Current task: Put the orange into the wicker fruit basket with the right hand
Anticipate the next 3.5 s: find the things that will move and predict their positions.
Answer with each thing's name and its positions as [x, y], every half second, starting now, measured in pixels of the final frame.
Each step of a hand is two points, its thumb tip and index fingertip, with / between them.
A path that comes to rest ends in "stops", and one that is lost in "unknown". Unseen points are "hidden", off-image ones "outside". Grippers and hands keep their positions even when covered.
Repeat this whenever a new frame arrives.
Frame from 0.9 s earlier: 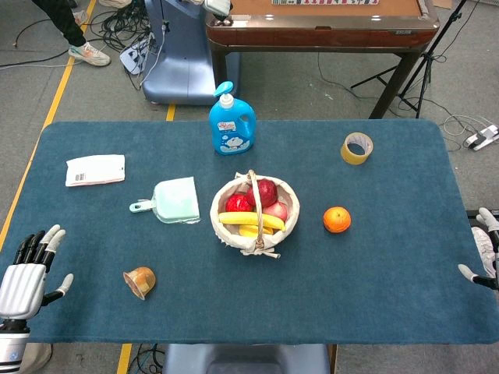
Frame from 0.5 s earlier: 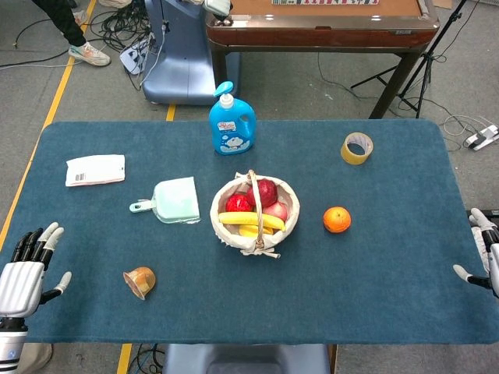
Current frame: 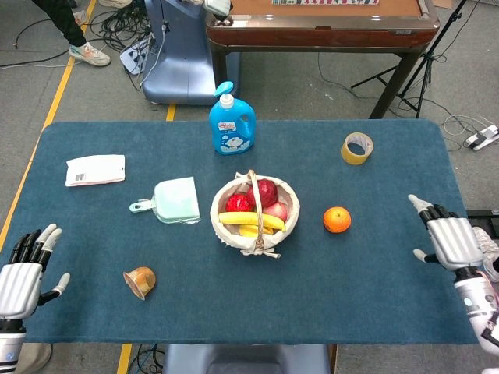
orange: [337, 220] [337, 220] [335, 220] [321, 217] [290, 204] [284, 205] stops
left robot hand: [66, 276]/[58, 231] [60, 277]/[51, 231] [61, 277]/[53, 232] [60, 278]/[54, 232] [57, 279]/[50, 234] [56, 278]/[49, 233] [58, 277]/[51, 232] [61, 277]/[55, 231]
right robot hand: [416, 252]/[411, 197] [367, 240]/[352, 192] [351, 238]/[337, 200] [333, 227]/[323, 199] [312, 216]/[301, 184] [345, 220]/[335, 177] [394, 233]/[390, 183] [437, 250]/[443, 199]

